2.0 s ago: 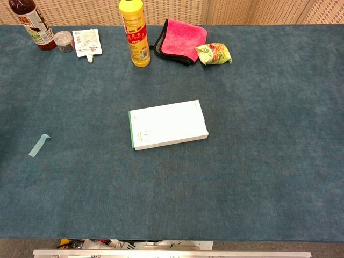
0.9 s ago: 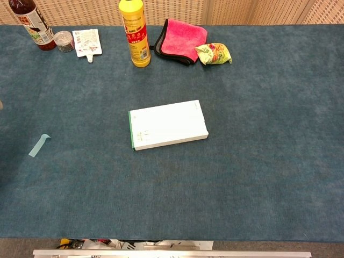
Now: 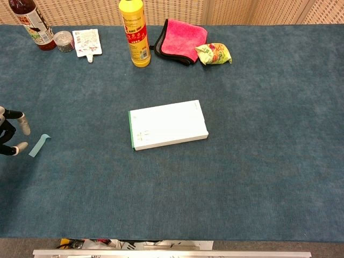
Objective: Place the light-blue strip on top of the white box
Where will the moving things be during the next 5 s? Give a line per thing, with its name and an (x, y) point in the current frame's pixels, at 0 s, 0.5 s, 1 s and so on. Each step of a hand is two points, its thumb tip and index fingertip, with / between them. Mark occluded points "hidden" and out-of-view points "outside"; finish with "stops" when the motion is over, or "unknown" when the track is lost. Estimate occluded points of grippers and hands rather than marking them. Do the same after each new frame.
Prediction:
light-blue strip: (39, 145) (39, 145) (39, 145) (39, 145) (39, 145) (39, 145) (40, 145) (41, 144) (43, 143) (46, 139) (67, 123)
left robot hand: (27, 144)/(28, 134) (34, 150)/(34, 141) (38, 149)/(33, 142) (39, 152)/(35, 145) (41, 150)/(35, 143) (42, 151)/(36, 144) (44, 151)/(37, 145) (44, 148)/(39, 145) (43, 144)/(41, 142) (46, 140)/(45, 137) (66, 124)/(66, 121)

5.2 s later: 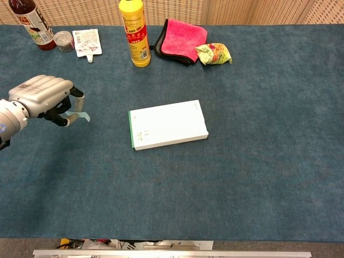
light-blue strip: (78, 114) (111, 119) (136, 124) (141, 120) (146, 118) (149, 115) (150, 116) (149, 114) (149, 114) (152, 113) (152, 112)
left robot hand: (77, 115)/(78, 112) (109, 119)/(111, 116) (135, 124)/(137, 121) (141, 121)/(145, 117) (147, 118)/(152, 112) (150, 115)/(156, 106) (150, 116)/(161, 98) (149, 112)/(162, 90) (155, 112)/(169, 89) (163, 114)/(176, 91) (160, 107)/(174, 82)

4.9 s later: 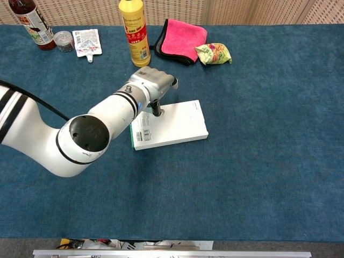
left robot hand: (163, 112)/(176, 88) (151, 89)/(164, 60) (93, 67)/(104, 29) (34, 67)/(38, 24) (4, 73)/(4, 30) outside outside outside outside outside outside
right robot hand: outside outside (319, 94)/(304, 39) (268, 86)/(240, 59) (224, 86)/(197, 81) (189, 92)/(178, 102) (172, 96)/(165, 109) (166, 97)/(161, 110) (167, 100)/(163, 113) (167, 101)/(164, 114) (169, 103)/(165, 115)

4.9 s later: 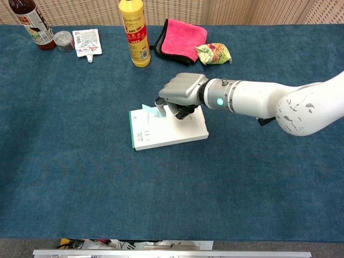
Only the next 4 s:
right robot hand: (169, 103)/(164, 115) (169, 104)/(165, 116) (168, 101)/(164, 114) (169, 102)/(165, 114) (166, 105)/(161, 117) (168, 104)/(163, 116) (174, 100)/(168, 112) (209, 76)/(200, 79) (283, 78)/(280, 47)

